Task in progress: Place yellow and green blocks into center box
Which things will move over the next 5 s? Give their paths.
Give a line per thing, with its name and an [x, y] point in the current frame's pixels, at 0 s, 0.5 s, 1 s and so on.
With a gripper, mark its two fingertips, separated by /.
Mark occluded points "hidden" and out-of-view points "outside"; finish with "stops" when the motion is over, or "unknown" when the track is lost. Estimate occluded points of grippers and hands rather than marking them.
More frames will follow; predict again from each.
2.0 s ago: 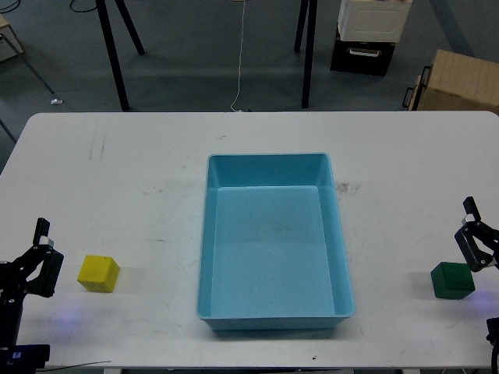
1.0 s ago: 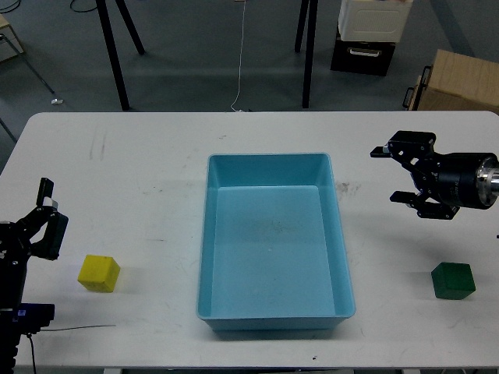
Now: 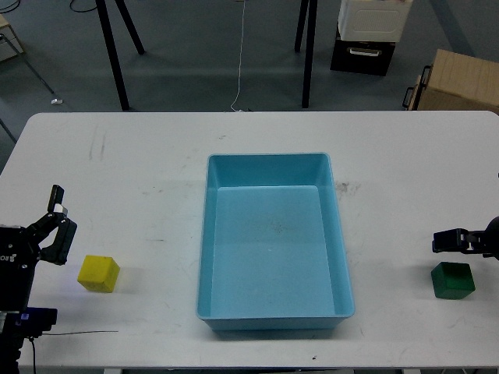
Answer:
green block: [453, 280] [453, 280] [423, 250] [318, 233] [260, 245] [241, 262] stops
left gripper: [58, 187]/[0, 183] [60, 192]/[0, 188] [61, 194]/[0, 190] [63, 196]/[0, 193] [64, 198]/[0, 196] [66, 199]/[1, 196] [67, 196]/[1, 191] [67, 194]/[1, 189] outside outside outside
right gripper: [434, 246]/[436, 239] [423, 275]/[423, 280] [403, 252]/[406, 250] [299, 231]/[299, 236] [245, 228]/[244, 231] [239, 202]/[240, 193] [340, 76]/[367, 57] [432, 59]/[483, 34] [440, 142]/[495, 117] [433, 179]/[489, 152] [424, 178]/[479, 150]

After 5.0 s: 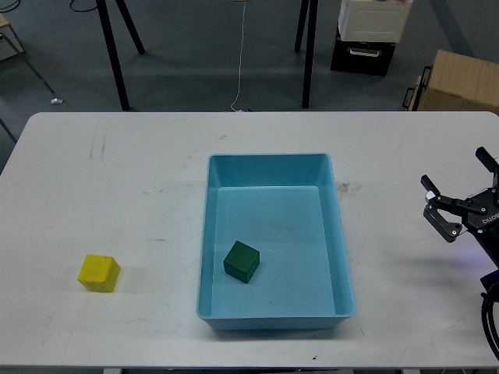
yellow block: [98, 273] [98, 273] [98, 273] [98, 273] [98, 273] [98, 273] [98, 273] [98, 273] [121, 219] [171, 161] [276, 229]
left gripper: outside outside [92, 140]/[90, 97] [169, 98]/[151, 90] [107, 214]/[101, 213] [109, 245]/[103, 244] [116, 254]/[112, 253] [117, 267]/[114, 269] [138, 218]/[134, 222] [186, 163]/[181, 167] [293, 235]/[286, 243]
right gripper: [424, 178]/[479, 150] [416, 181]/[470, 156] [423, 178]/[479, 154] [425, 182]/[480, 157] [426, 189]/[480, 165] [424, 192]/[478, 170] [426, 195]/[480, 174] [428, 198]/[482, 177] [429, 198]/[484, 176] [431, 197]/[486, 175] [442, 205]/[497, 185]

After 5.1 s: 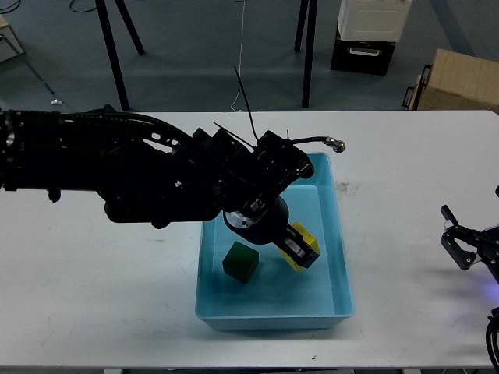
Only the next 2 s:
yellow block: [299, 246] [316, 282] stops
left gripper: [316, 254]/[309, 262] [301, 183]/[296, 186] [194, 7]/[167, 22] [13, 114]/[1, 116] [56, 230]/[0, 230]
right gripper: [444, 207]/[497, 188] [443, 203]/[497, 183] [430, 168]/[487, 141] [450, 162]/[497, 142] [439, 226]/[497, 210]

